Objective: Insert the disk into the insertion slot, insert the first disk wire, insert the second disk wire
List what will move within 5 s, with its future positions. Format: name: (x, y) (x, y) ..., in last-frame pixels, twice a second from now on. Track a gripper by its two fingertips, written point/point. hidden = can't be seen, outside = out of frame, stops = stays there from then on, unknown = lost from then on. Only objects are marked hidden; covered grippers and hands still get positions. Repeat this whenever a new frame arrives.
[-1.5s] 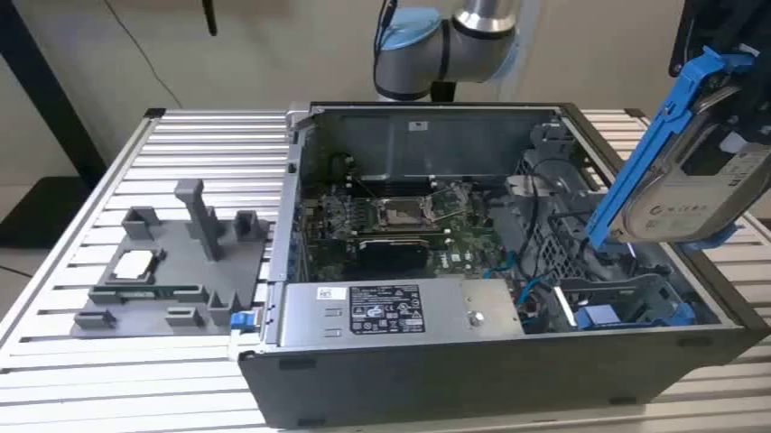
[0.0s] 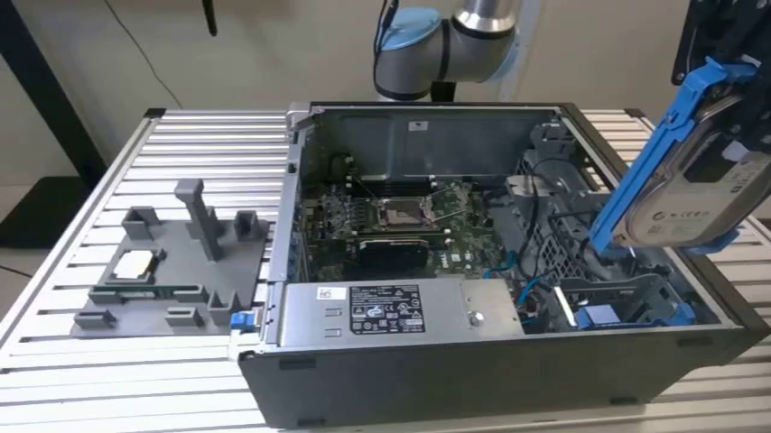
hard disk in blue caddy: (692, 170) (690, 174) (689, 178) (688, 183) (686, 188) (681, 195) (675, 202) (670, 208) (664, 215) (658, 221) (653, 228)
gripper: (676, 159)/(697, 178) (676, 163)/(696, 183) (675, 167)/(696, 187) (674, 171)/(694, 191) (673, 176)/(692, 195) (670, 181)/(689, 201) (664, 188)/(683, 208) (659, 195)/(677, 215) (653, 201)/(670, 222) (650, 207)/(666, 227) (645, 213)/(662, 234)

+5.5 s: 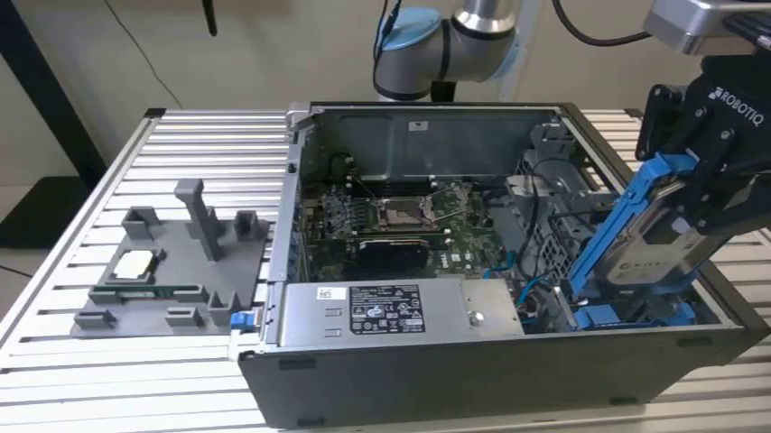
hard disk in blue caddy: (647, 235) (641, 243) (637, 249) (634, 254) (630, 260) (626, 267) (619, 283) (611, 298) (609, 305) (606, 312) (606, 312)
gripper: (641, 220)/(656, 240) (636, 227)/(651, 248) (633, 233)/(648, 253) (630, 238)/(644, 258) (625, 244)/(639, 265) (619, 250)/(633, 271) (617, 253)/(630, 273) (615, 249)/(633, 276) (618, 242)/(636, 270) (611, 233)/(628, 260) (609, 220)/(626, 247)

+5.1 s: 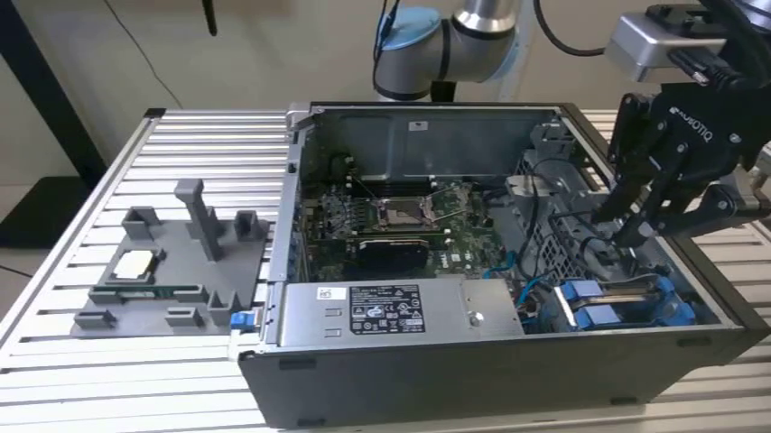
gripper: (610, 217)/(627, 244) (605, 208)/(622, 234) (600, 202)/(616, 227) stops

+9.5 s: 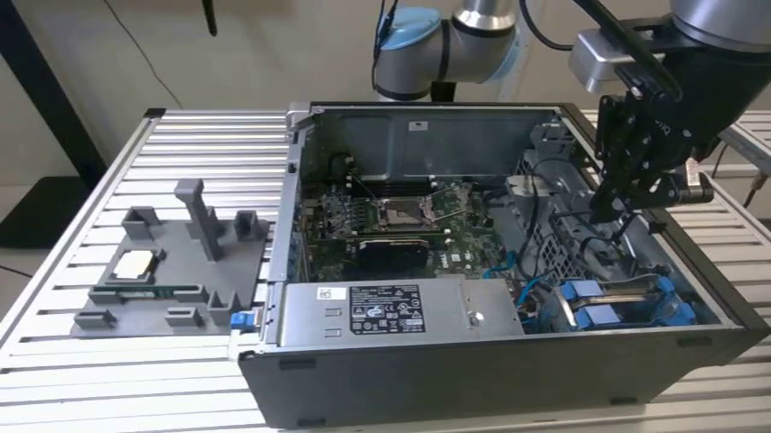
black disk wire: (576, 216) (576, 216) (577, 217) (579, 218) (580, 218) (582, 219) (584, 220) (587, 221) (590, 222) stops
gripper: (600, 208)/(606, 217) (601, 209)/(605, 216) (601, 209)/(605, 216) (601, 209)/(605, 216) (604, 211)/(609, 219) (610, 216)/(614, 223) (616, 220)/(621, 228) (623, 225)/(627, 233) (628, 230)/(632, 238) (631, 234)/(636, 242) (635, 238)/(639, 245)

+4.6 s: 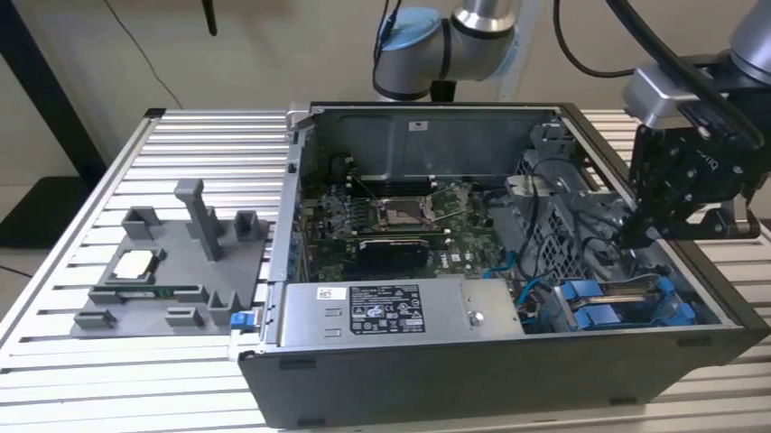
black disk wire: (594, 224) (595, 224) (596, 225) (597, 226) (598, 227) (600, 228) (601, 229) (603, 230) stops
gripper: (632, 235)/(636, 242) (635, 238)/(640, 246) (636, 239)/(641, 247) (636, 240)/(640, 248) (635, 240)/(640, 248) (636, 241)/(641, 249) (636, 243)/(641, 251) (641, 247)/(645, 255) (644, 254)/(649, 262) (643, 259)/(648, 266) (644, 264)/(649, 272)

